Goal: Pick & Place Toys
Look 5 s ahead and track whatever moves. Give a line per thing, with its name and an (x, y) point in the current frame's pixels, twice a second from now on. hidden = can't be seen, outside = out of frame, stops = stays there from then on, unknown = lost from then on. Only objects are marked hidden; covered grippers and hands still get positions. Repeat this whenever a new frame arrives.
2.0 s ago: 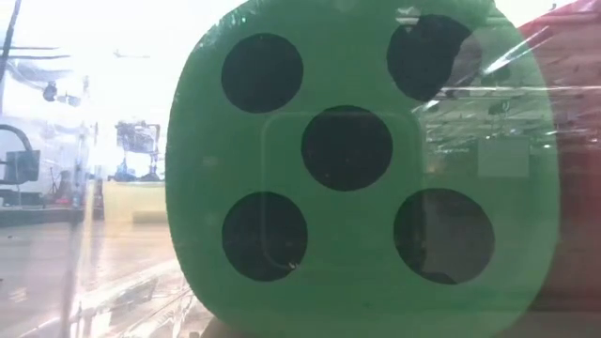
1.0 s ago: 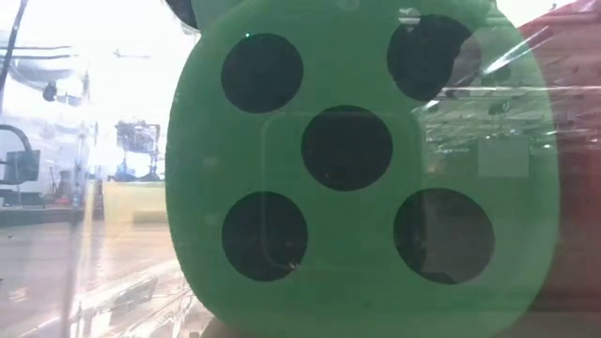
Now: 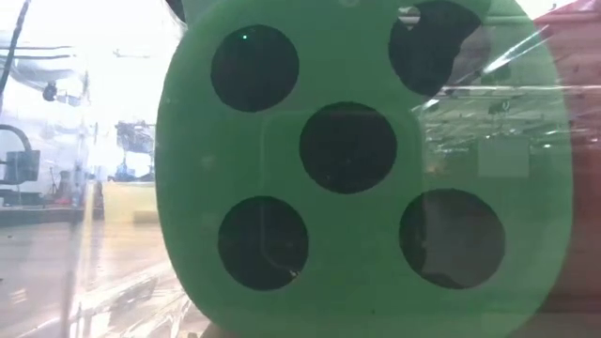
green die: (289, 0) (286, 9) (288, 11) (277, 33) stops

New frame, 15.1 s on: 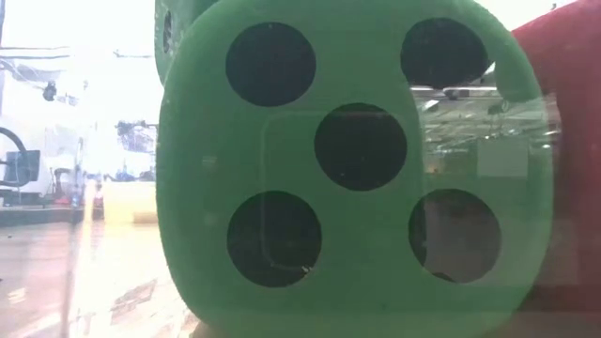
large green die: (355, 161) (355, 161) (355, 161) (355, 161) (355, 161) (355, 161) (355, 161) (355, 161) (346, 159) (300, 161) (255, 163)
green die: (277, 33) (277, 33) (277, 33) (277, 33) (277, 33) (277, 33) (277, 33) (277, 33) (274, 33) (252, 33) (229, 33)
large red die: (573, 160) (573, 160) (573, 160) (573, 160) (573, 160) (573, 160) (573, 160) (573, 159) (568, 157) (549, 157) (529, 158)
clear plastic bin: (338, 183) (338, 183) (338, 183) (338, 183) (338, 183) (338, 183) (338, 183) (338, 183) (335, 181) (322, 180) (308, 179)

